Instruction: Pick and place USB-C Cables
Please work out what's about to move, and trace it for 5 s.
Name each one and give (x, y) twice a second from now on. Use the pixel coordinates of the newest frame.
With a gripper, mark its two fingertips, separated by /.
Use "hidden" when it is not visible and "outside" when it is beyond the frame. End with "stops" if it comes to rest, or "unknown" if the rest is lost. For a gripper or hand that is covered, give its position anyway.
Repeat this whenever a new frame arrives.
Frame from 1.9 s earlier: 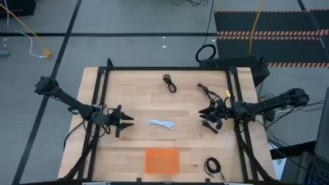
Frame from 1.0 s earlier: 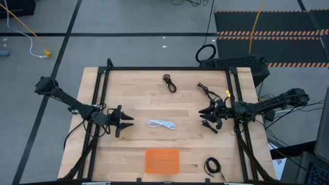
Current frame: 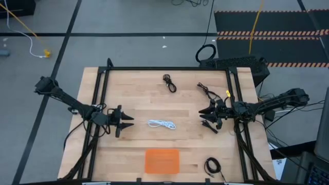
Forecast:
robot's right gripper: (200, 116)/(199, 113) (202, 111)/(201, 108) (205, 108)/(204, 105) (207, 108)/(205, 105) (206, 110)/(205, 106) (202, 102)/(201, 98) (199, 91)/(202, 87) (200, 93)/(206, 88) (205, 95)/(211, 91) (205, 96)/(211, 92) (208, 94)/(208, 94)

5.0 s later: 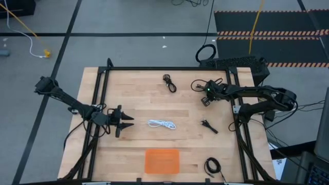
long black bundled cable: (209, 92) (195, 92) (188, 112) (181, 131) (173, 151) (166, 156) (161, 157) (164, 156) (163, 161) stops
robot's right gripper: (208, 94)/(208, 94) (192, 95)/(192, 95) (180, 117)/(180, 116) (178, 138)/(178, 138) (172, 155)/(172, 154) (164, 164)/(164, 163) (164, 167)/(163, 163) (168, 166)/(167, 159) (169, 166)/(166, 159) (166, 156)/(165, 148) (175, 149)/(174, 141)

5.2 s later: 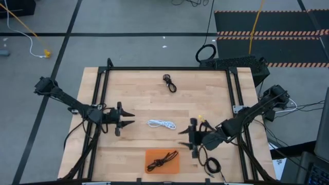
short black bundled cable: (209, 126) hidden hidden (209, 126) (209, 126) (209, 126) (210, 126) (206, 125) (200, 124) (186, 121) (176, 122)
robot's left gripper: (135, 116)/(135, 121) (133, 112)/(133, 117) (133, 110)/(133, 114) (133, 111)/(132, 114) (133, 110)/(132, 113) (133, 112)/(132, 114) (133, 115)/(132, 118) (133, 114)/(132, 118) (133, 111)/(133, 114) (143, 115)/(143, 120) (152, 122)/(152, 127)
robot's right gripper: (178, 141)/(179, 133) (189, 128)/(192, 122) (193, 128)/(196, 122) (200, 126)/(204, 122) (202, 126)/(206, 122) (202, 126)/(206, 122) (206, 126)/(211, 123) (208, 125)/(211, 123) (202, 124)/(202, 124) (183, 123)/(183, 123) (176, 122)/(176, 122)

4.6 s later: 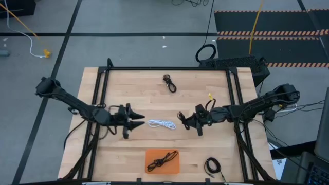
short black bundled cable: (183, 121) (174, 123) (165, 125) (157, 127) (153, 128) (152, 129) (153, 130) (154, 131) (153, 138) (155, 151) (161, 162)
robot's left gripper: (145, 118)/(145, 122) (152, 122)/(152, 127) (153, 123)/(152, 132) (154, 124)/(153, 133) (154, 124)/(153, 133) (154, 125)/(152, 134) (153, 129)/(153, 131) (153, 130)/(153, 130) (152, 134)/(152, 134) (156, 152)/(156, 152) (157, 158)/(157, 160)
robot's right gripper: (182, 121)/(182, 121) (174, 123)/(174, 123) (163, 126)/(163, 125) (155, 128)/(155, 127) (152, 130)/(152, 129) (152, 133)/(152, 132) (152, 132)/(152, 131) (152, 135)/(152, 131) (167, 144)/(167, 136) (175, 146)/(176, 138) (178, 150)/(179, 142)

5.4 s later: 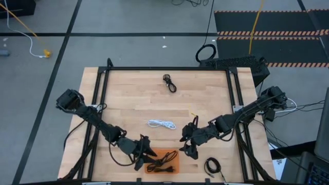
white bundled cable: (161, 124) (161, 124) (161, 124) (164, 122) (167, 117) (171, 112) (172, 117) (172, 122) (172, 122) (172, 119) (171, 119)
robot's left gripper: (157, 155)/(156, 161) (158, 130)/(159, 135) (158, 125)/(158, 131) (153, 115)/(153, 120) (153, 120)/(153, 120) (161, 114)/(161, 114) (162, 121)/(162, 121) (163, 124)/(163, 124) (163, 124)/(163, 125) (163, 125)/(163, 125) (163, 122)/(164, 128)
robot's right gripper: (179, 149)/(180, 142) (179, 147)/(180, 140) (179, 143)/(180, 135) (177, 138)/(179, 131) (177, 139)/(179, 131) (175, 130)/(178, 122) (179, 122)/(180, 114) (176, 126)/(175, 116) (171, 126)/(169, 115) (169, 121)/(168, 116) (168, 118)/(168, 118)

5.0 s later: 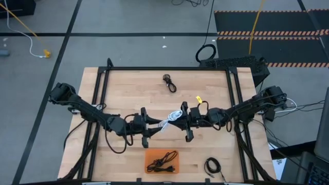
white bundled cable: (171, 119) (175, 116) (169, 144) (166, 154) (165, 159) (162, 161) stops
robot's left gripper: (163, 122)/(164, 128) (152, 109)/(154, 117) (150, 110)/(152, 117) (151, 113)/(152, 120) (150, 116)/(152, 123) (150, 116)/(152, 123) (150, 115)/(152, 122) (151, 111)/(153, 118) (154, 96)/(158, 102) (154, 87)/(158, 91) (157, 87)/(160, 91)
robot's right gripper: (168, 118)/(168, 118) (174, 119)/(174, 119) (170, 144)/(170, 144) (164, 154)/(164, 154) (165, 159)/(165, 159) (165, 164)/(165, 159) (169, 151)/(168, 145) (171, 114)/(174, 110) (175, 109)/(177, 104) (178, 99)/(181, 95) (170, 90)/(174, 87)

